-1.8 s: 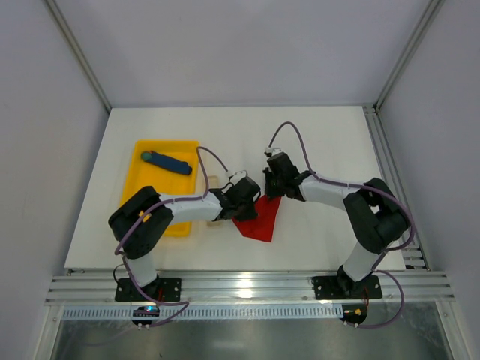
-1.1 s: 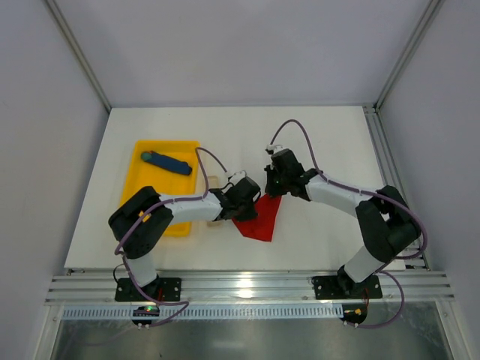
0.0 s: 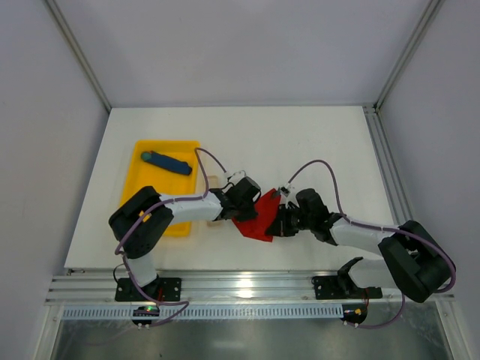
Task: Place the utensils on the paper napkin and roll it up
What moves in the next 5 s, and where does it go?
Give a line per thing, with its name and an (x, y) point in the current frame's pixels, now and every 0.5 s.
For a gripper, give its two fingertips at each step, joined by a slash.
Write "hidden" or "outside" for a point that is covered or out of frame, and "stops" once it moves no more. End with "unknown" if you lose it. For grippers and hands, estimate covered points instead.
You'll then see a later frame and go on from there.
robot's right gripper: (266, 232)/(266, 232) (261, 233)/(261, 233) (262, 238)/(262, 238) (262, 237)/(262, 237) (262, 237)/(263, 237) (264, 237)/(264, 237) (265, 222)/(265, 222) (268, 212)/(269, 212) (271, 203)/(271, 203) stops

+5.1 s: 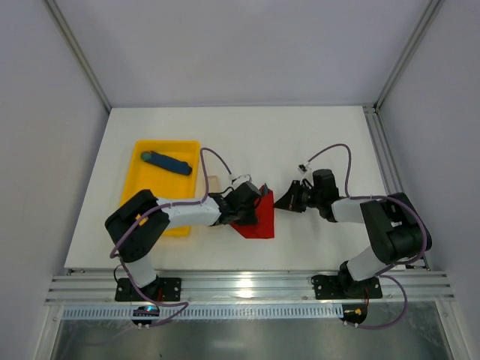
robot's left gripper: (253, 221)/(256, 221) (254, 221)/(257, 221) (255, 221)/(257, 221) (255, 221)/(258, 221) (256, 222)/(259, 221) (256, 222)/(258, 221) (256, 222)/(258, 221) (255, 222)/(258, 221) (247, 218)/(258, 217) (235, 213)/(250, 215) (236, 219)/(252, 222)
robot's right gripper: (274, 205)/(274, 205) (275, 214)/(275, 214) (274, 223)/(274, 223) (275, 209)/(275, 209) (265, 188)/(265, 188) (267, 194)/(268, 194) (263, 192)/(263, 192) (262, 212)/(262, 212) (260, 211)/(260, 211) (261, 215)/(261, 215) (262, 217)/(262, 217)

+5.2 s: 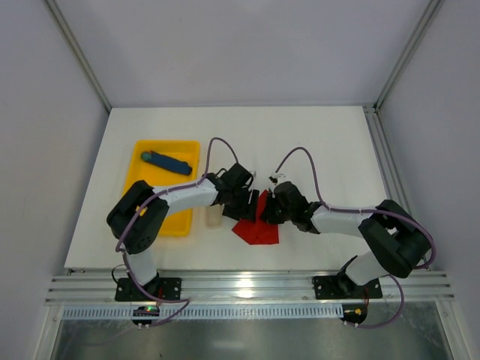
robot's left gripper: (240, 220)/(255, 222) (244, 221)/(256, 221) (234, 221)/(247, 222) (221, 230)/(235, 229) (228, 229)/(241, 227) (234, 229)/(242, 227) (241, 225)/(241, 225) (249, 218)/(250, 218) (222, 236)/(234, 234) (235, 234)/(244, 231) (240, 234)/(243, 233)

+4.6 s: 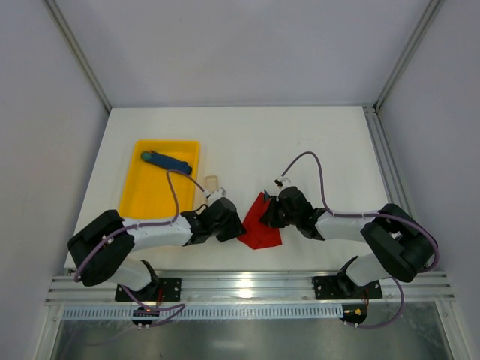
red paper napkin: (261, 223) (261, 223) (263, 223) (265, 222) (268, 222) (270, 221) stops
robot's left gripper: (237, 234)/(246, 231) (241, 234)/(242, 233) (242, 228)/(243, 228) (251, 223)/(251, 223) (253, 220)/(253, 220) (260, 222)/(260, 222) (266, 222)/(267, 222) stops
robot's right gripper: (261, 220)/(262, 220) (261, 220)/(262, 220) (262, 220)/(262, 220) (262, 221)/(262, 221) (264, 218)/(266, 218) (266, 223)/(267, 223) (263, 223)/(264, 223) (265, 218)/(270, 218) (267, 225)/(279, 221) (264, 233)/(275, 228) (261, 229)/(272, 224)

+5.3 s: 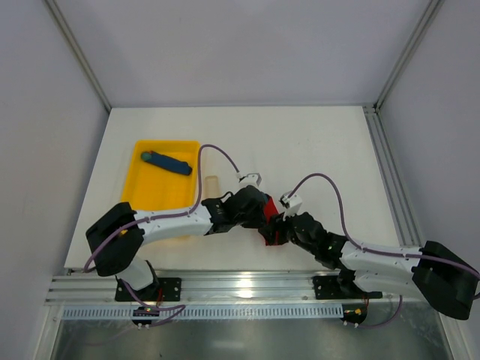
red paper napkin: (271, 220) (271, 219) (270, 219) (269, 219) (269, 220) (268, 221) (267, 221) (266, 220) (262, 220) (260, 220) (257, 219)
blue-grey utensils: (271, 214) (271, 214) (271, 214) hidden hidden hidden (267, 218) hidden hidden (259, 218) hidden
robot's left gripper: (265, 220)/(266, 220) (268, 218)/(268, 218) (264, 196)/(265, 196) (273, 210)/(273, 210) (269, 218)/(269, 218) (265, 217)/(266, 217) (275, 201)/(276, 201) (270, 209)/(270, 209) (265, 209)/(265, 209) (250, 189)/(258, 189) (235, 216)/(250, 211)
robot's right gripper: (259, 229)/(270, 224) (262, 225)/(264, 224) (264, 226)/(264, 225) (264, 225)/(264, 225) (267, 227)/(267, 226) (269, 227)/(269, 227) (268, 226)/(269, 226) (271, 220)/(271, 220) (270, 225)/(270, 225) (266, 228)/(267, 228) (260, 226)/(260, 226)

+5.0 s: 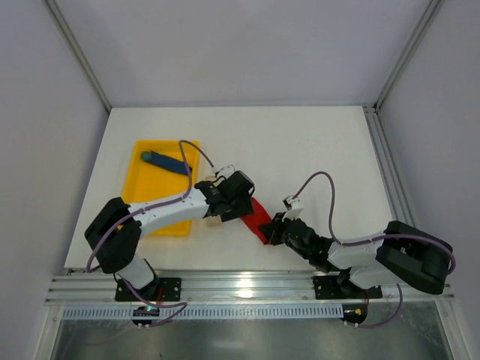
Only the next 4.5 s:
red paper napkin: (257, 219) (257, 219) (253, 215) (250, 213) (248, 212) stops
robot's left gripper: (235, 216)/(251, 211) (241, 222)/(257, 215) (235, 214)/(251, 207) (222, 209)/(237, 202) (230, 210)/(244, 203) (236, 211)/(244, 207) (235, 211)/(242, 208) (235, 211)/(239, 209) (237, 209)/(238, 209) (243, 209)/(243, 209)
robot's right gripper: (260, 226)/(260, 226) (258, 226)/(258, 226) (254, 224)/(255, 224) (244, 217)/(245, 217) (240, 216)/(240, 216) (238, 216)/(240, 216) (237, 216)/(242, 214) (245, 216)/(248, 215) (245, 214)/(245, 213) (241, 216)/(241, 216)

